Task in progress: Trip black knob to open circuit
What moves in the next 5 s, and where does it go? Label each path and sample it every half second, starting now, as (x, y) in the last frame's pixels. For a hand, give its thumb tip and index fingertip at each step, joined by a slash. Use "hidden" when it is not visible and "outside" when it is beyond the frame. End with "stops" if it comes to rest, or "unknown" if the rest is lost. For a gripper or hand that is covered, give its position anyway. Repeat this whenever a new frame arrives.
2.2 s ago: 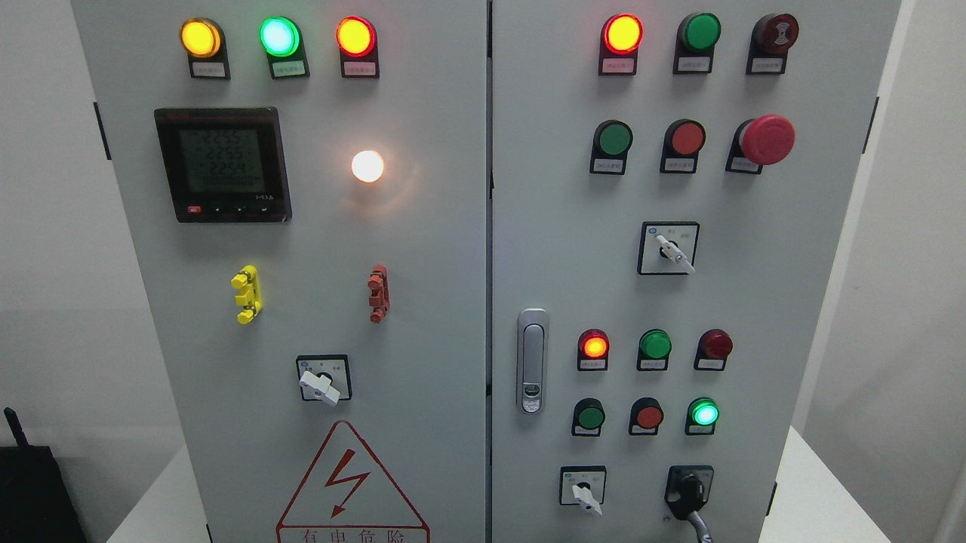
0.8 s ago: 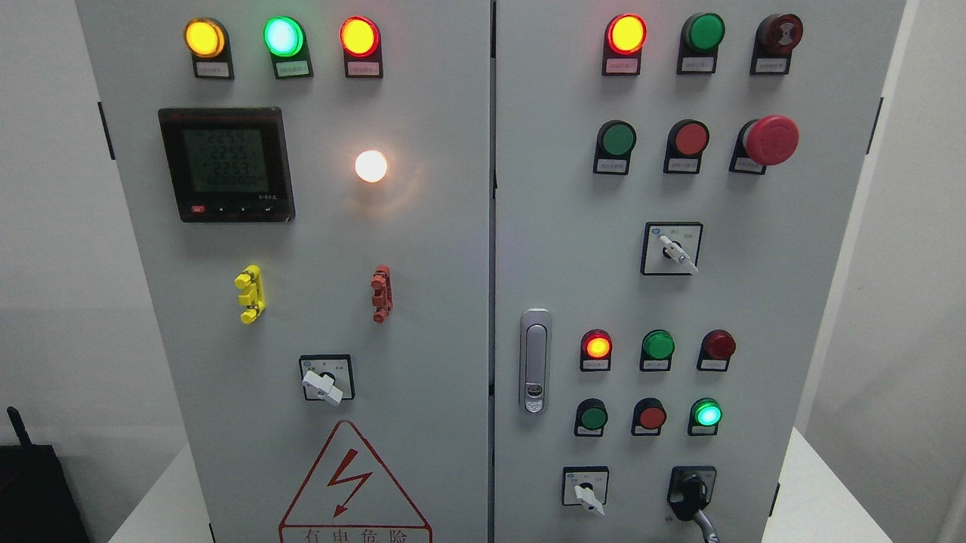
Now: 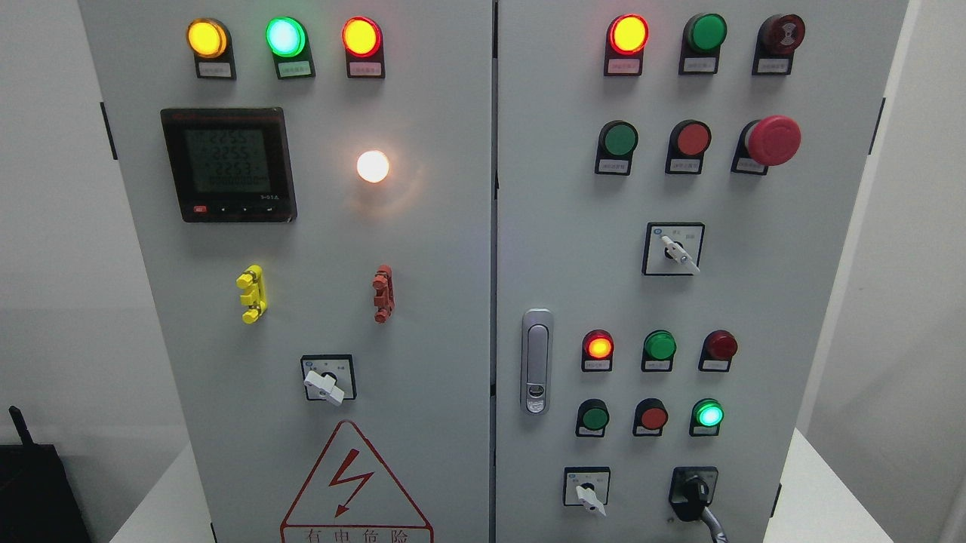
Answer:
robot hand: (696, 541)/(705, 511) (699, 541)/(708, 510) (702, 541)/(709, 510) (707, 541)/(714, 510) (713, 541)/(719, 510) (720, 541)/(726, 519) outside outside outside outside outside

